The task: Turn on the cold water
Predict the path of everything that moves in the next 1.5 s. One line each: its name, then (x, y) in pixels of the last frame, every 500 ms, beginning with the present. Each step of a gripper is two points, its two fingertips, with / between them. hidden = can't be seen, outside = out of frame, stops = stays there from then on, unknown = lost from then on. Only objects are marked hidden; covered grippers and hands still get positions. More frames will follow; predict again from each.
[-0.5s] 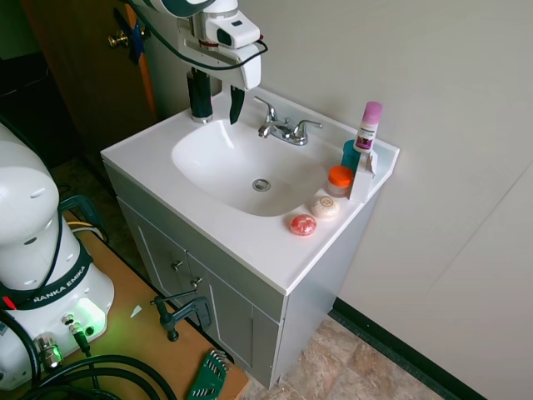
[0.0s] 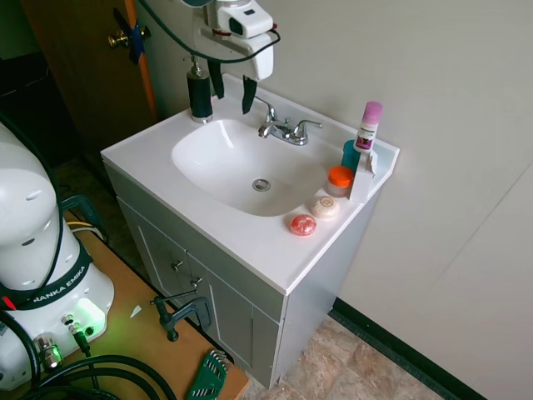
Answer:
robot gripper: (221, 98)/(244, 114) (290, 99)/(313, 110) (312, 112)/(334, 123) (314, 128)/(335, 139)

